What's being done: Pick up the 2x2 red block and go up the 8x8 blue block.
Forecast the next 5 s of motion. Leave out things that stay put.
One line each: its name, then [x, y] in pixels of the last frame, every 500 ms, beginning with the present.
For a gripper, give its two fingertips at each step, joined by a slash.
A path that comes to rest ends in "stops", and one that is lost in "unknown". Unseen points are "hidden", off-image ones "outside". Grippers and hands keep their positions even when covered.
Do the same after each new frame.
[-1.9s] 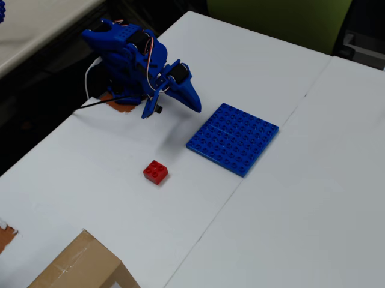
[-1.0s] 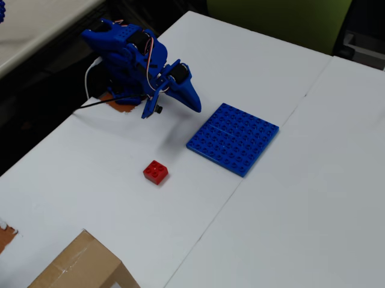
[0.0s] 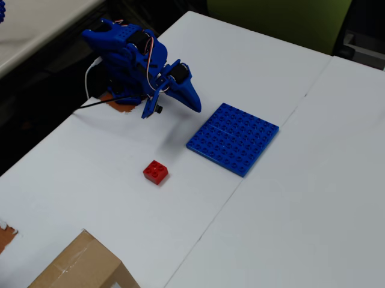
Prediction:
gripper: [197, 115]/[197, 115] [199, 118]/[199, 118] [194, 115]/[194, 115] [177, 108]/[179, 107] [159, 122]/[162, 118] [147, 139]/[156, 128] [152, 156]/[163, 147] [155, 161]/[164, 154] [149, 171]/[162, 159] [147, 179]/[161, 166] [150, 180]/[164, 166]

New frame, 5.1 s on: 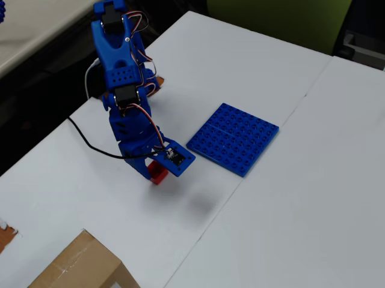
red 2x2 block: [156, 172] [157, 172] [157, 172] [170, 155] [182, 139] [195, 116] [208, 96] [216, 105] [223, 107] [229, 111] [229, 111]
gripper: [150, 180]/[164, 166] [151, 180]/[162, 169] [151, 180]/[161, 170] [160, 170]/[168, 160] [181, 149]/[185, 139] [194, 126]/[194, 118] [213, 98]/[207, 91] [222, 106]/[212, 100] [231, 108]/[219, 103] [238, 113]/[226, 108] [238, 113]/[226, 108]

